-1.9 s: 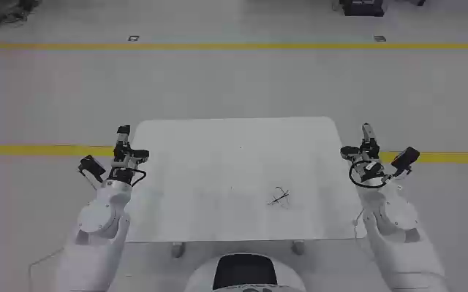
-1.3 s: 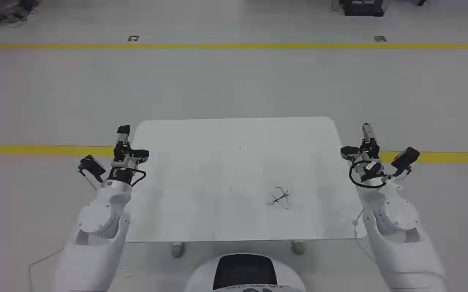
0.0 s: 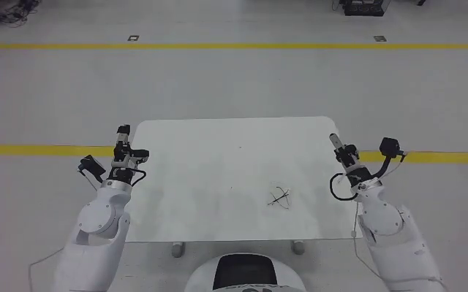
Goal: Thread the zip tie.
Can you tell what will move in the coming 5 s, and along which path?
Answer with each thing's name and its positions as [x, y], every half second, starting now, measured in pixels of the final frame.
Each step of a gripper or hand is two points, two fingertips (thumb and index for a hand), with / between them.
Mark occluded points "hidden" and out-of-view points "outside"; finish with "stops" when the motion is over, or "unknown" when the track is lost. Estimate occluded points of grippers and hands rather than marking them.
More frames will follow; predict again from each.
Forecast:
hand on the right: [338, 156]/[333, 135] [329, 158]/[319, 137] [315, 170]/[301, 155] [306, 174]/[293, 162] [297, 178]/[285, 170] [288, 182]/[277, 177] [286, 188]/[277, 185] [282, 192]/[271, 191] [279, 195]/[268, 195] stops
robot's right gripper: [332, 134]/[345, 149] [317, 138]/[340, 146] [298, 155]/[333, 151] [285, 167]/[322, 150] [282, 170]/[318, 152] [275, 179]/[307, 161] [275, 187]/[307, 170] [270, 193]/[301, 176] [266, 196]/[296, 180] stops

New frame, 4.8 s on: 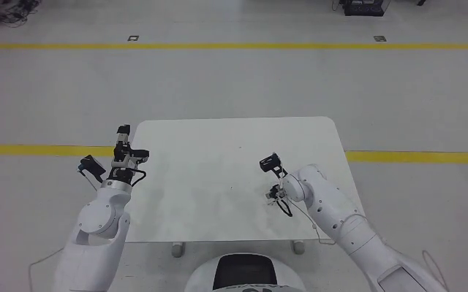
hand on the right: [277, 196]/[267, 196] [277, 197]/[270, 196] [277, 198]/[272, 196] [277, 198]/[271, 196] [279, 199]/[274, 197] [280, 199]/[275, 197] [280, 199]/[275, 196] [280, 198]/[275, 196] stops
robot's right gripper: [265, 197]/[296, 181] [269, 195]/[287, 186] [271, 196]/[284, 190] [271, 197]/[284, 191] [274, 199]/[287, 191] [275, 200]/[286, 193] [274, 197]/[285, 190] [274, 199]/[285, 191] [277, 202]/[288, 193] [279, 200]/[284, 195] [276, 200]/[287, 190]

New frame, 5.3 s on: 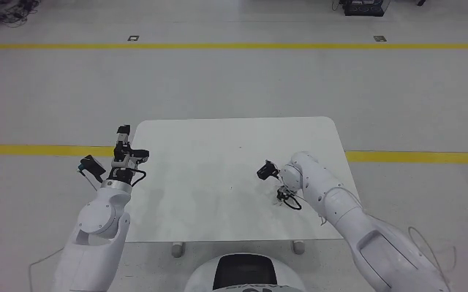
black zip tie: [284, 198] [284, 198] [284, 197] [283, 196] [283, 196] [283, 196] [283, 195] [283, 195] [286, 193] [287, 191] [288, 189]
hand on the right: [283, 199]/[279, 198] [282, 200]/[276, 200] [281, 198]/[276, 197] [280, 197]/[275, 195] [280, 196]/[275, 195] [280, 196]/[276, 195] [281, 195]/[277, 195] [281, 194]/[277, 193] [284, 191]/[280, 190] [286, 188]/[284, 186] [287, 185]/[286, 181]
robot's right gripper: [278, 202]/[289, 191] [277, 204]/[289, 192] [280, 199]/[285, 194] [280, 196]/[284, 192] [276, 198]/[285, 188] [278, 197]/[283, 191] [280, 193]/[281, 192] [280, 191]/[280, 191] [282, 189]/[283, 189] [283, 186]/[284, 186] [286, 185]/[286, 185]

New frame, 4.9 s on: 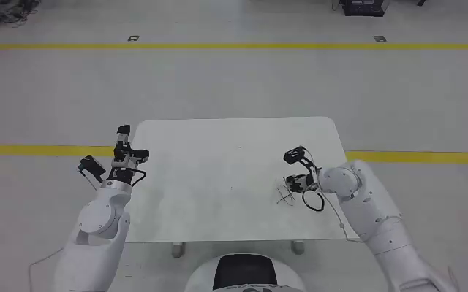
black zip tie: [289, 189] [284, 188] [279, 182] [280, 180] [284, 177] [289, 174] [293, 171] [294, 169] [294, 169] [287, 164] [283, 164]
hand on the left: [147, 154]/[126, 126] [147, 154]/[126, 126] [147, 154]/[126, 126] [153, 153]/[136, 127] [163, 152]/[162, 135] [177, 151]/[197, 147] [197, 149]/[229, 159] [205, 149]/[242, 164] [205, 149]/[242, 164] [224, 158]/[255, 185] [237, 157]/[260, 184]
hand on the right: [288, 185]/[287, 182] [284, 184]/[282, 180] [280, 178]/[279, 177] [282, 177]/[281, 175] [286, 174]/[285, 172] [291, 170]/[291, 169] [294, 167]/[294, 165] [295, 166]/[295, 164] [295, 166]/[295, 164] [288, 161]/[288, 158] [285, 161]/[285, 158]
robot's left gripper: [142, 152]/[124, 126] [142, 152]/[124, 126] [142, 152]/[124, 126] [142, 152]/[124, 126] [172, 157]/[179, 146] [191, 151]/[211, 153] [209, 150]/[244, 166] [209, 150]/[244, 166] [209, 150]/[244, 166] [220, 157]/[256, 186] [238, 158]/[267, 192]
robot's right gripper: [286, 185]/[286, 185] [282, 184]/[282, 184] [278, 177]/[278, 177] [278, 177]/[278, 177] [288, 170]/[288, 170] [290, 167]/[290, 168] [294, 164]/[294, 164] [294, 164]/[294, 164] [294, 164]/[294, 164] [287, 159]/[287, 159] [285, 158]/[285, 159]

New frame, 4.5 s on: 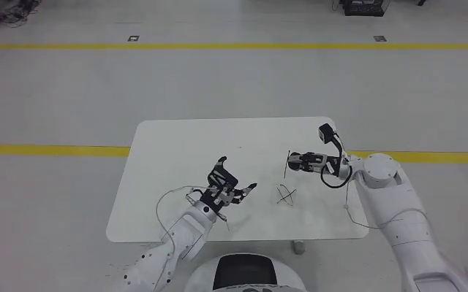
black zip tie: [287, 164] [283, 164] [279, 164] [276, 163] [273, 159] [270, 158] stops
hand on the left: [224, 158]/[255, 185] [237, 157]/[260, 184] [249, 157]/[265, 184] [258, 154]/[269, 182] [260, 147]/[271, 177] [264, 144]/[273, 173] [267, 147]/[273, 170] [268, 152]/[271, 165] [269, 155]/[270, 163] stops
hand on the right: [288, 161]/[288, 158] [285, 161]/[285, 158] [281, 161]/[281, 158] [278, 161]/[278, 158] [275, 159]/[275, 155] [272, 158]/[273, 154] stops
robot's left gripper: [220, 157]/[256, 186] [238, 158]/[267, 192] [250, 157]/[269, 193] [253, 148]/[270, 184] [252, 140]/[265, 177] [255, 138]/[266, 176] [259, 139]/[268, 178] [262, 144]/[268, 173] [264, 148]/[268, 167] [267, 155]/[268, 160] [268, 157]/[268, 158]
robot's right gripper: [287, 159]/[287, 159] [285, 158]/[285, 159] [282, 159]/[282, 159] [276, 157]/[276, 158] [275, 155]/[275, 155] stops

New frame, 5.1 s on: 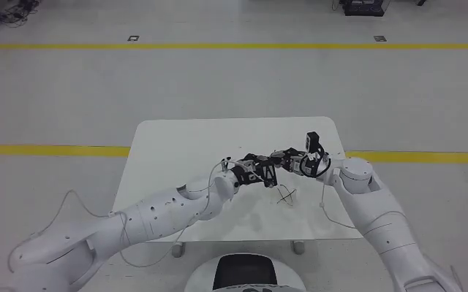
black zip tie: [269, 158] [263, 159] [257, 159] [255, 160] [258, 163] [261, 164] [265, 170] [265, 172] [264, 176] stops
hand on the left: [268, 158]/[269, 162] [261, 158]/[262, 161] [254, 157]/[254, 160] [251, 157]/[251, 160] [252, 160]/[252, 163] [254, 162]/[255, 165] [258, 169]/[259, 171] [257, 171]/[258, 174] [256, 174]/[257, 177] stops
hand on the right: [273, 160]/[271, 154] [282, 163]/[277, 153] [290, 167]/[284, 152] [294, 169]/[289, 154] [293, 172]/[292, 161] [292, 172]/[296, 161] [287, 174]/[293, 161] [282, 177]/[288, 165] [280, 178]/[284, 166] [276, 180]/[276, 176] [275, 179]/[275, 177]
robot's left gripper: [268, 157]/[268, 158] [258, 155]/[258, 155] [251, 150]/[252, 150] [252, 158]/[253, 158] [254, 161]/[254, 161] [254, 160]/[254, 160] [260, 170]/[260, 170] [259, 171]/[259, 171] [257, 176]/[257, 176] stops
robot's right gripper: [271, 154]/[271, 155] [285, 140]/[285, 167] [289, 140]/[292, 166] [287, 153]/[293, 170] [293, 160]/[291, 172] [298, 160]/[292, 173] [294, 160]/[282, 177] [289, 164]/[279, 180] [287, 164]/[278, 180] [274, 176]/[273, 179] [274, 179]/[274, 180]

